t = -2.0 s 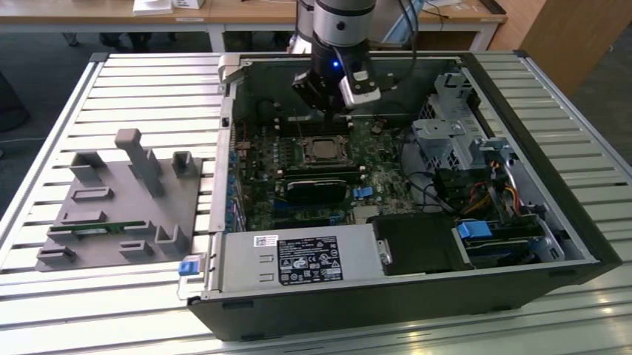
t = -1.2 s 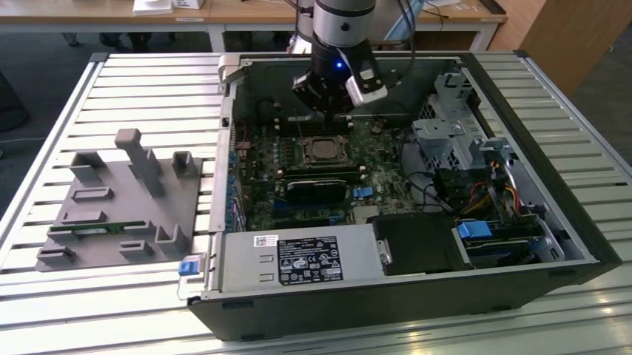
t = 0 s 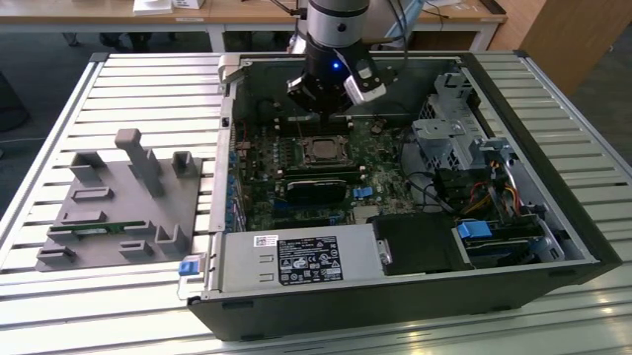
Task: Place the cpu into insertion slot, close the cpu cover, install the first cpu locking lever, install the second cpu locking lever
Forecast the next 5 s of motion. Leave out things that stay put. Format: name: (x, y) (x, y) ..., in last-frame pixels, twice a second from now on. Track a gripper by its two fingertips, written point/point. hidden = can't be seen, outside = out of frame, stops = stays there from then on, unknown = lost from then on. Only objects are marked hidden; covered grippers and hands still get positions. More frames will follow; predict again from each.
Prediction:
gripper: (323, 131)/(323, 131) (318, 132)/(318, 132) (311, 132)/(310, 132) (305, 132)/(305, 132) (301, 132)/(301, 132) (296, 132)/(296, 132) (292, 130)/(292, 130) (290, 128)/(289, 128) (289, 124)/(288, 124) (291, 123)/(291, 123) (297, 123)/(296, 123)

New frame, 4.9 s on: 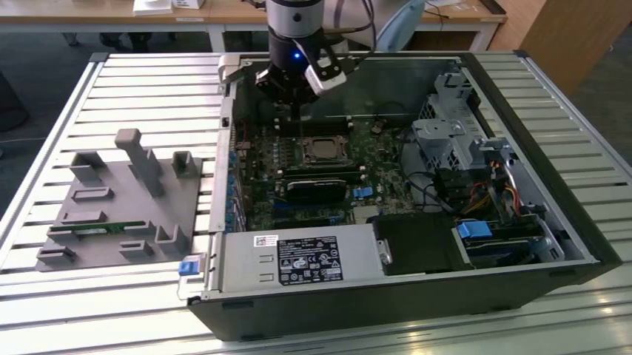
metal CPU locking lever: (301, 130) (312, 130) (319, 130) stops
gripper: (295, 123)/(295, 123) (302, 123)/(302, 123) (305, 123)/(304, 123) (305, 122)/(304, 122) (304, 120)/(304, 120) (305, 121)/(304, 121) (306, 122)/(305, 122) (309, 122)/(309, 122) (312, 123)/(312, 123) stops

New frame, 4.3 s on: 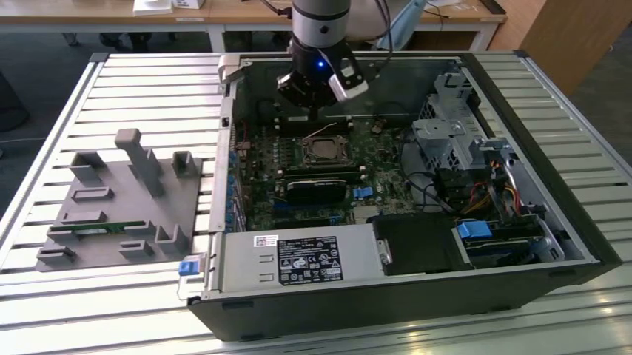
gripper: (313, 124)/(312, 124) (313, 126)/(312, 126) (315, 127)/(315, 127) (318, 127)/(317, 127) (319, 129)/(319, 129) (320, 129)/(320, 129) (322, 129)/(322, 129) (324, 130)/(323, 130) (325, 130)/(325, 130) stops

